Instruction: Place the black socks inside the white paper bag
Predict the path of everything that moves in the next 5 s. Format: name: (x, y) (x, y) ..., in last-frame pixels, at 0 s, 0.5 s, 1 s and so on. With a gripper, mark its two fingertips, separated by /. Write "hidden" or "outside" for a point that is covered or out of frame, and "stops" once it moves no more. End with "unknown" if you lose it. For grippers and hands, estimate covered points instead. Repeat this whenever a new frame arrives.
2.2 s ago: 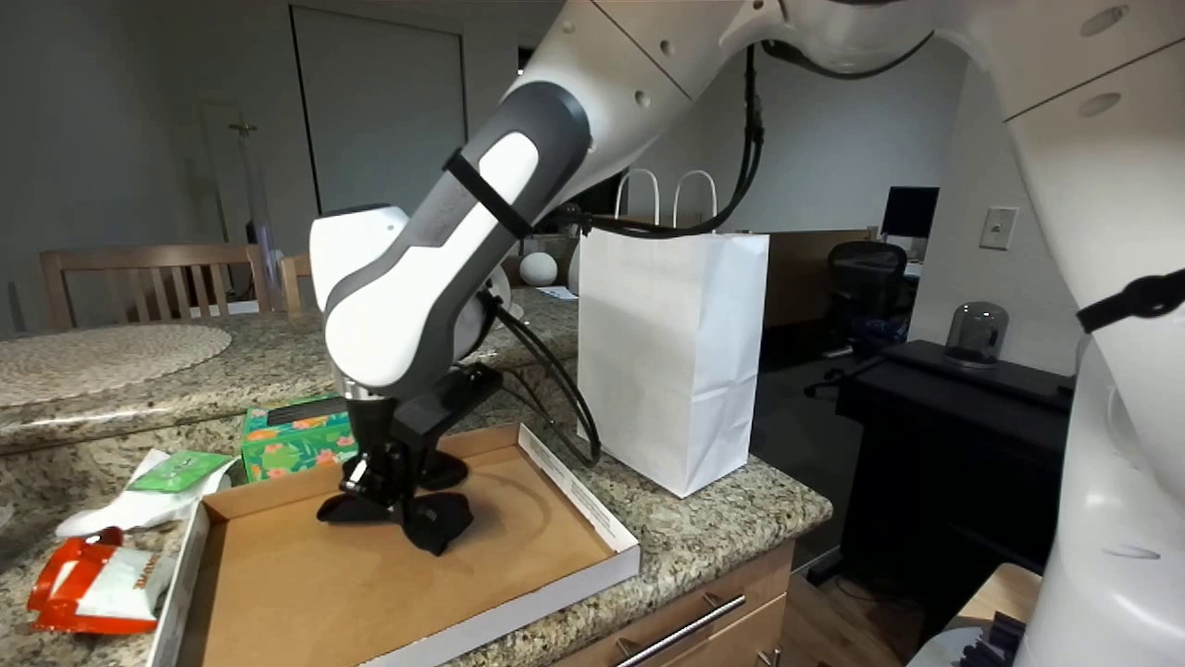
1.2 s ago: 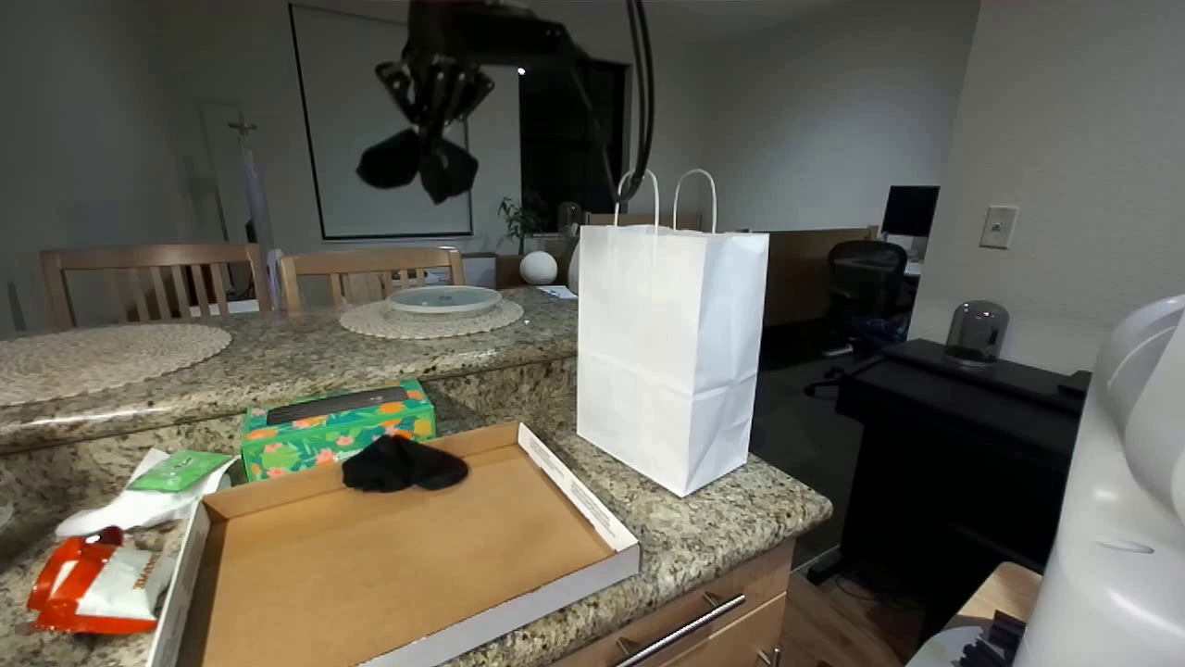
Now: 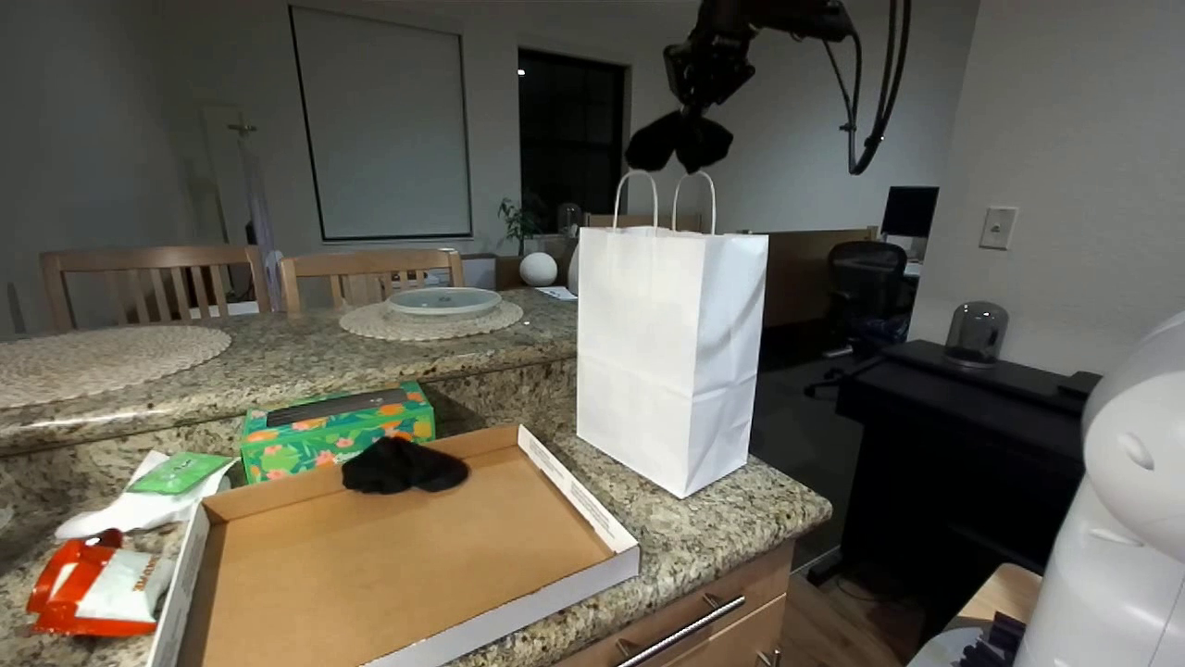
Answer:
gripper: (684, 131)/(679, 131) (709, 165)/(695, 165) (662, 91)/(623, 90) (525, 81)/(468, 73) (435, 213)/(374, 220) (444, 372)/(390, 395) (444, 436)/(394, 466) (445, 460)/(398, 496) (440, 464)/(403, 489) (428, 472)/(415, 481) (407, 472)/(406, 473)

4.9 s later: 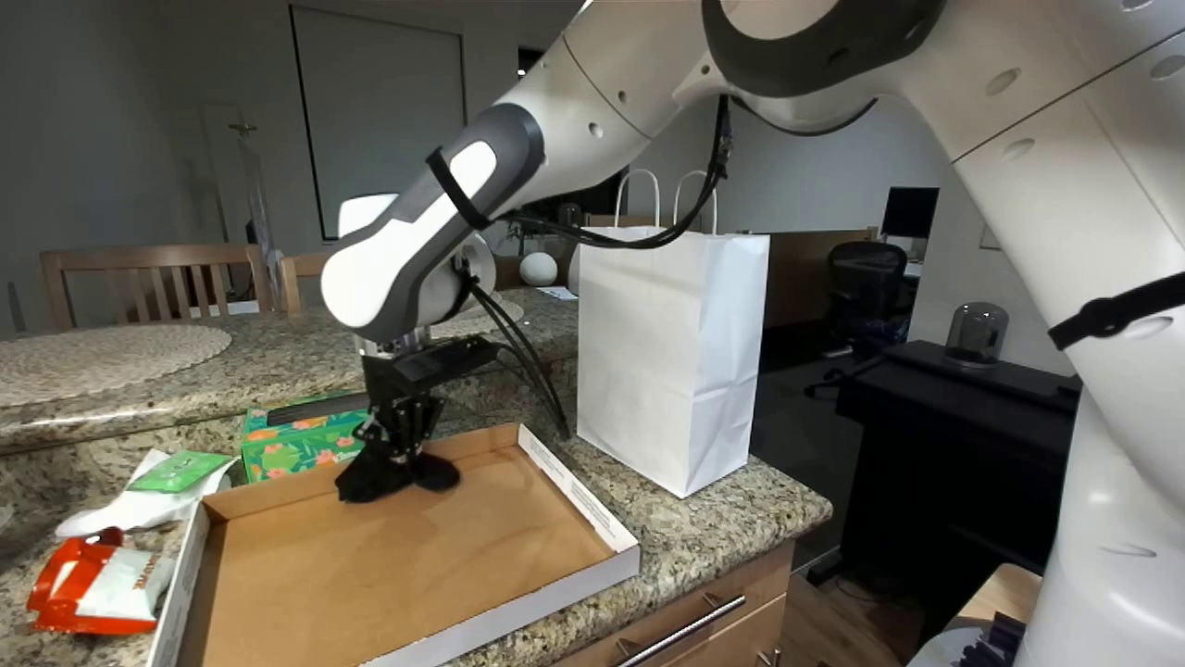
black sock: (392, 474) (357, 431) (353, 277) (464, 187) (574, 98) (672, 37) (699, 96) (694, 143) hidden hidden hidden
gripper: (410, 474)/(410, 475) (378, 403)/(377, 403) (356, 207)/(355, 207) outside outside outside (703, 63)/(703, 62) (698, 110)/(696, 110) (685, 91)/(665, 91) (616, 26)/(574, 20) (529, 104)/(481, 107)

